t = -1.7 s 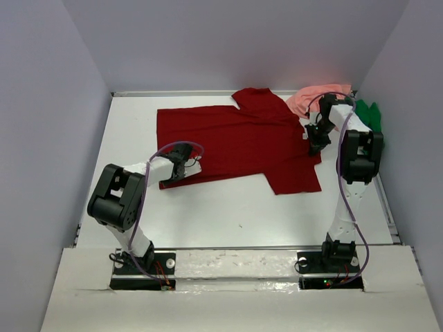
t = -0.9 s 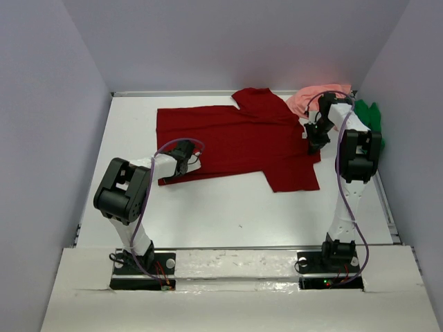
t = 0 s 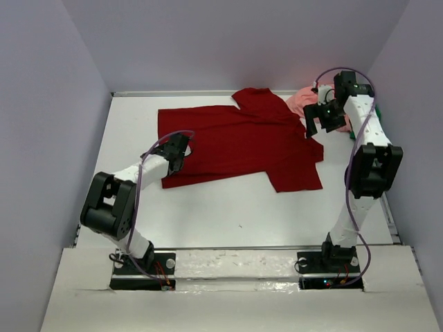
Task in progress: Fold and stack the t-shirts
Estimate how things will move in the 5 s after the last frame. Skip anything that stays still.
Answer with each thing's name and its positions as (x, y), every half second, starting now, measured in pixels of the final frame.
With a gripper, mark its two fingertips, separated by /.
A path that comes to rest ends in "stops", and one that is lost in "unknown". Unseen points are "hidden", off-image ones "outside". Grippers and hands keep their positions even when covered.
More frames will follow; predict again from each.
robot's left gripper: (142, 155)/(146, 163) (132, 142)/(143, 148) (117, 150)/(131, 154) (116, 151)/(130, 155) (117, 154)/(131, 158) (118, 153)/(132, 158) (118, 153)/(132, 158) (119, 153)/(133, 158) (120, 154)/(134, 159) stops
robot's right gripper: (307, 137)/(326, 132) (317, 182)/(327, 163) (314, 198)/(318, 176) (301, 198)/(303, 179) (298, 192)/(300, 176) (300, 186)/(300, 180) (300, 182)/(300, 181) (297, 161)/(297, 161) (291, 148)/(291, 147) (289, 135)/(289, 135) (286, 134)/(287, 133)

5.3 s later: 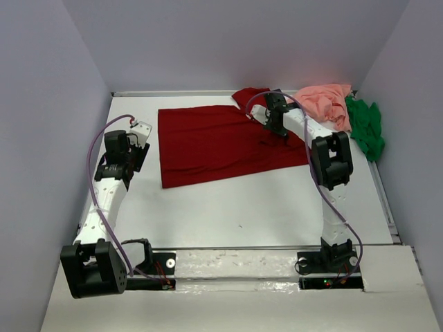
robot's right gripper: (286, 130)/(286, 130) (286, 130)/(286, 129) (286, 126)/(287, 124) (286, 125)/(289, 118) (284, 121)/(287, 114) (291, 124)/(291, 124) (281, 136)/(281, 136) (277, 137)/(277, 137) (277, 142)/(277, 142) (273, 139)/(273, 139) (265, 132)/(265, 132)

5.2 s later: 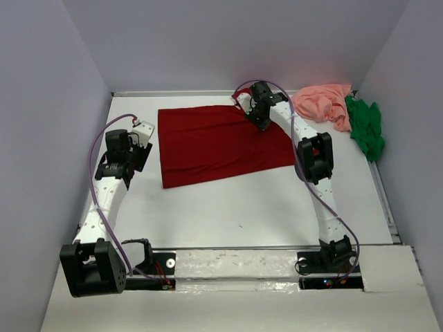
dark red t-shirt: (236, 138) (236, 138) (236, 138) (236, 139) (235, 139) (235, 139) (225, 147) (222, 149) (222, 149) (227, 151) (232, 152)
robot's left gripper: (127, 153)/(140, 159) (129, 151)/(142, 156) (159, 159)/(159, 159) (167, 168)/(167, 168) (174, 174)/(174, 174) (169, 176)/(169, 176) (152, 197)/(152, 197) (146, 201)/(146, 201) (146, 149)/(146, 149) (146, 153)/(146, 153) (147, 156)/(147, 156)
robot's right gripper: (261, 128)/(261, 128) (274, 95)/(274, 95) (309, 118)/(309, 118) (326, 140)/(326, 140) (325, 149)/(325, 149) (326, 150)/(326, 150) (325, 151)/(325, 151) (316, 152)/(316, 152) (301, 164)/(301, 164) (300, 167)/(300, 167) (308, 178)/(308, 178)

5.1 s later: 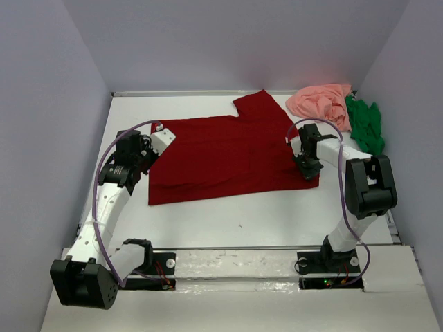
robot's left gripper: (147, 156)/(147, 156) (145, 154)/(145, 154) (145, 119)/(156, 126) (142, 112)/(151, 114) (149, 120)/(158, 121) (150, 117)/(158, 119) (161, 120)/(166, 122) (166, 121)/(166, 121) (170, 122)/(170, 122) stops
robot's right gripper: (309, 180)/(309, 180) (308, 163)/(308, 163) (297, 116)/(300, 115) (290, 125)/(294, 123) (291, 114)/(295, 112) (290, 116)/(294, 114) (291, 116)/(294, 114) (291, 115)/(294, 113) (284, 110)/(289, 107) (280, 111)/(285, 107) (279, 111)/(283, 108)

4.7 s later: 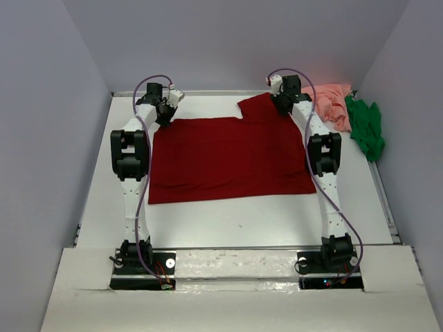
robot's right gripper: (280, 110)/(285, 107) (278, 112)/(282, 109) (280, 112)/(280, 112) (284, 111)/(284, 111) (284, 110)/(284, 110) (286, 98)/(286, 98) (285, 105)/(287, 104) (283, 112)/(286, 110) (285, 112)/(291, 109) (284, 114)/(288, 112) (283, 117)/(285, 116)

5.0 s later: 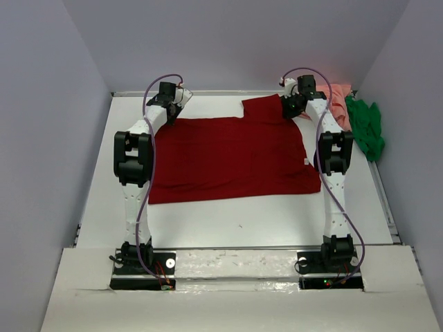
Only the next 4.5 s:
robot's right gripper: (283, 117)/(285, 116) (284, 113)/(284, 113) (286, 114)/(286, 114) (289, 110)/(289, 110) (285, 111)/(290, 107) (282, 114)/(286, 111) (281, 111)/(281, 111) (284, 111)/(284, 111) (287, 100)/(287, 100) (291, 107)/(291, 107)

